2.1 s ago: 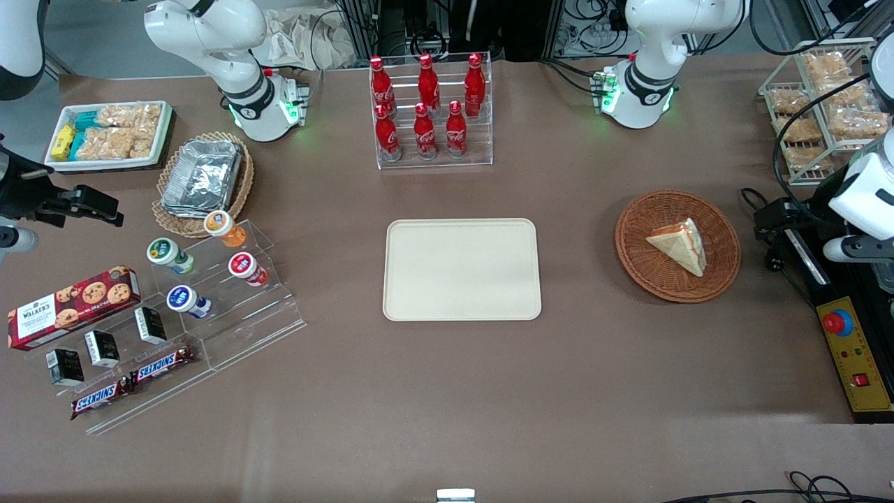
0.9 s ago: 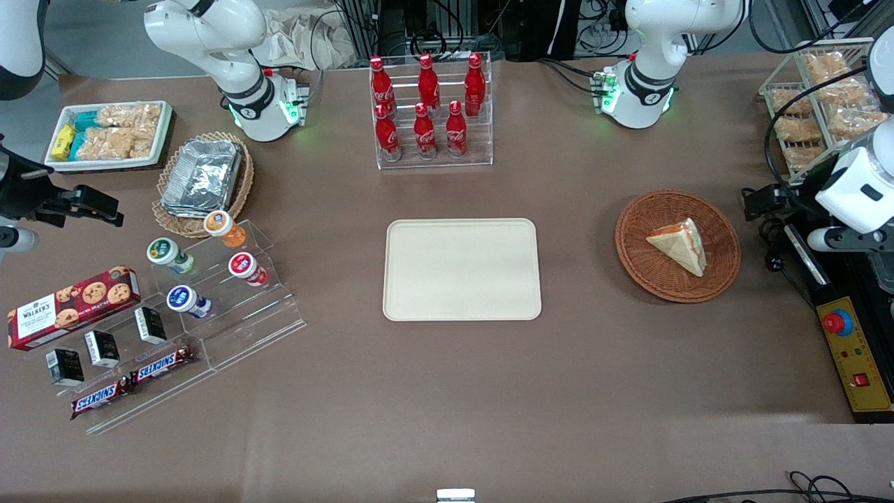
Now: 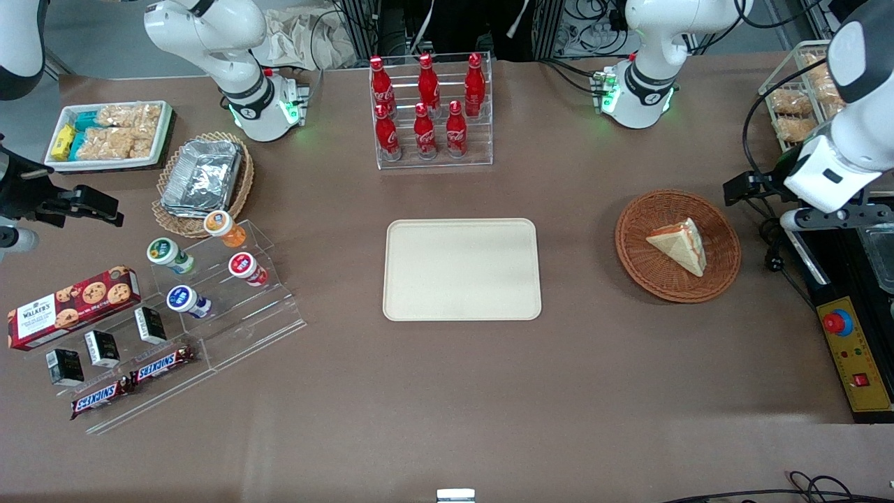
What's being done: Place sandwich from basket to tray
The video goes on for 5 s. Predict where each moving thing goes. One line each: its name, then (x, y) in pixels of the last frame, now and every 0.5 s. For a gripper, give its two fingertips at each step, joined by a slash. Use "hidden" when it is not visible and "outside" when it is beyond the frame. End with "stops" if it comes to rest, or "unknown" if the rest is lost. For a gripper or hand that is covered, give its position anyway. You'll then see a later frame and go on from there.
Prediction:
triangular sandwich: (680, 245) (680, 245) (680, 245) (680, 245) (680, 245) (680, 245) (680, 245) (684, 247) (701, 243) stops
gripper: (728, 202)/(779, 198) (706, 211)/(750, 201) (703, 225)/(734, 200) (688, 238)/(708, 206) (671, 242)/(688, 211) (671, 246)/(686, 215) (669, 251)/(682, 221) (674, 247)/(680, 233) (693, 241)/(700, 227) (726, 233)/(736, 221) (708, 231)/(722, 221)

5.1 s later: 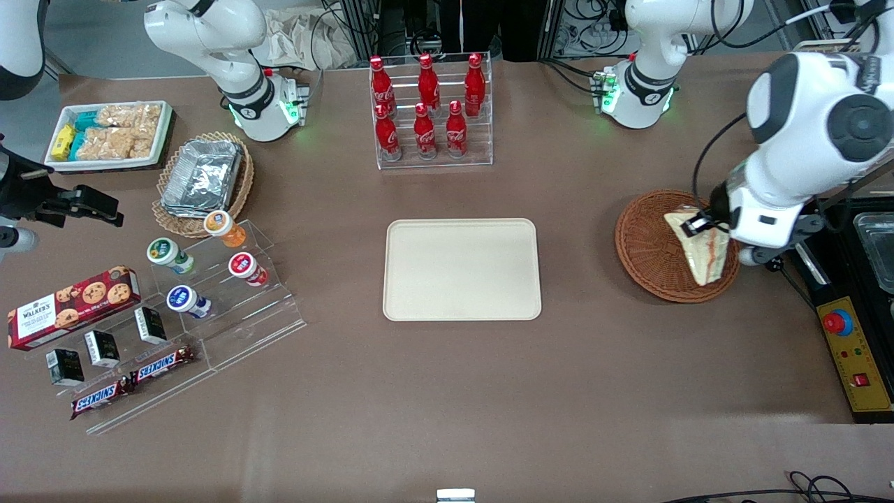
triangular sandwich: (700, 245) (632, 253) (571, 263) (535, 268) (527, 270) stops
gripper: (689, 232)/(704, 223) (625, 236)/(641, 230) (558, 244)/(574, 240) (525, 251)/(539, 247) (522, 257)/(536, 253) (513, 258)/(531, 254) (504, 263)/(541, 254) (525, 270)/(565, 257) (598, 283)/(642, 268) (659, 284)/(706, 272) (714, 270)/(763, 260)

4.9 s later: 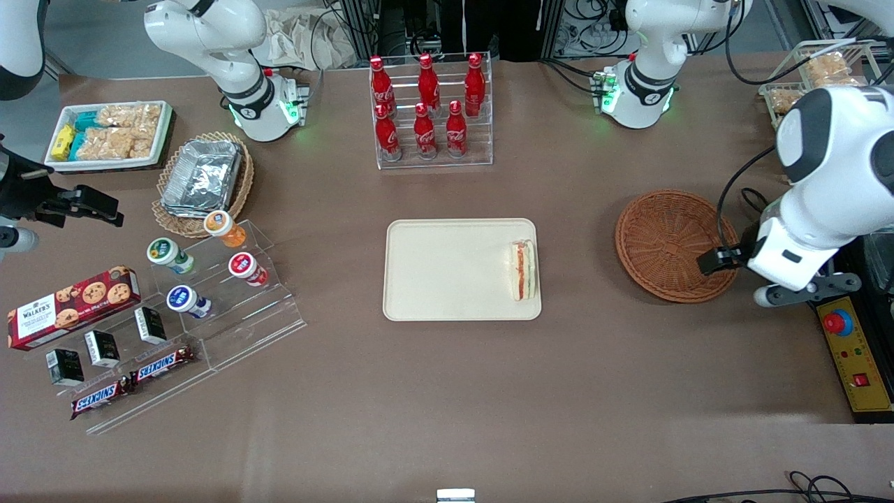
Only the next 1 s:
gripper: (706, 272)/(755, 262) (753, 255)/(805, 248) (774, 245)/(828, 239)

